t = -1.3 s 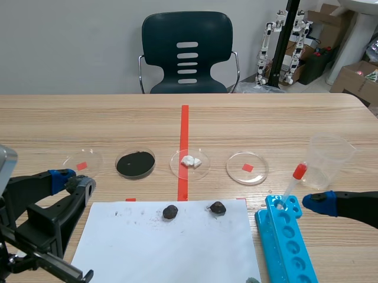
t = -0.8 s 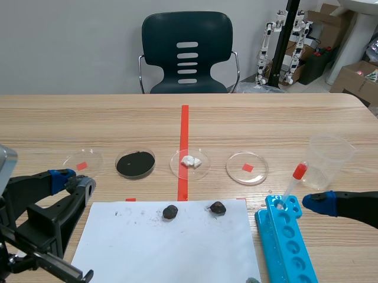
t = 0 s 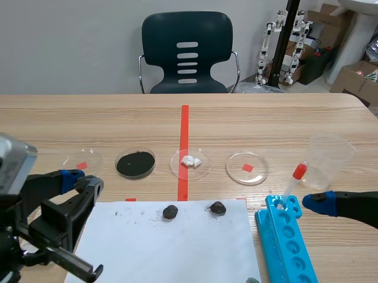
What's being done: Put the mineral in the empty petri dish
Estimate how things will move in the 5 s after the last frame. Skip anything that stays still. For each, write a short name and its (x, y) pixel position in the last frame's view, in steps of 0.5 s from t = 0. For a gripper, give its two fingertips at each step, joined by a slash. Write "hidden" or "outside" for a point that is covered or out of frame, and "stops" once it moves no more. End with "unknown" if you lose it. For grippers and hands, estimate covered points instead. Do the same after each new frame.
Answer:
small gray-green mineral: (83, 183) (83, 155) hidden hidden hidden hidden (79, 160) stops
robot's left gripper: (82, 178)/(92, 182) (82, 154)/(90, 155) (66, 147)/(73, 146) (70, 149)/(77, 148) (75, 152)/(81, 151) (74, 158)/(80, 157) (72, 158)/(83, 157) (59, 160)/(98, 155) (55, 146)/(97, 145) stops

